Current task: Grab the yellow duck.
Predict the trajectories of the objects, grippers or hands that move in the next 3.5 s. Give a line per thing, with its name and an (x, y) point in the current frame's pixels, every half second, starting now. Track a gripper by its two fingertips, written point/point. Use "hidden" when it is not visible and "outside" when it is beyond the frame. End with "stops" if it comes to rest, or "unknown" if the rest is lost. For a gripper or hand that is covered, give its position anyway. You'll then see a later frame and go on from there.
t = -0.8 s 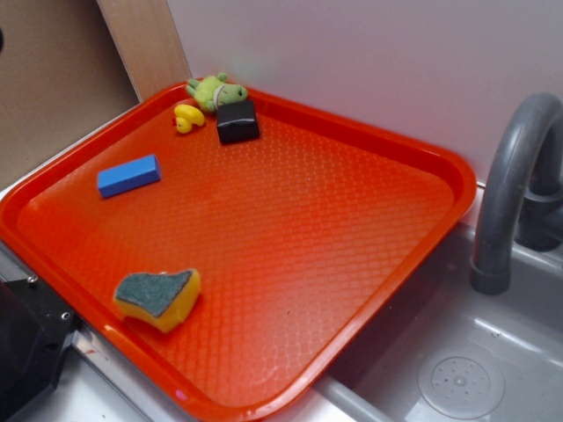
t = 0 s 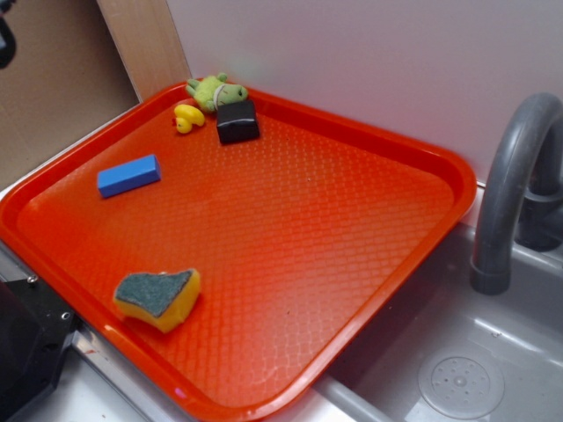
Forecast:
yellow rubber duck: (188, 119) (188, 119) (188, 119) (188, 119) (188, 119) (187, 118) (186, 118) (177, 85)
robot's right gripper: outside/(0, 58) (41, 37)/(79, 64) (126, 80)/(155, 110) (180, 102)/(205, 129) (184, 104)/(207, 134) (180, 105)/(199, 131) (186, 111)/(202, 132) (172, 65)/(192, 81)

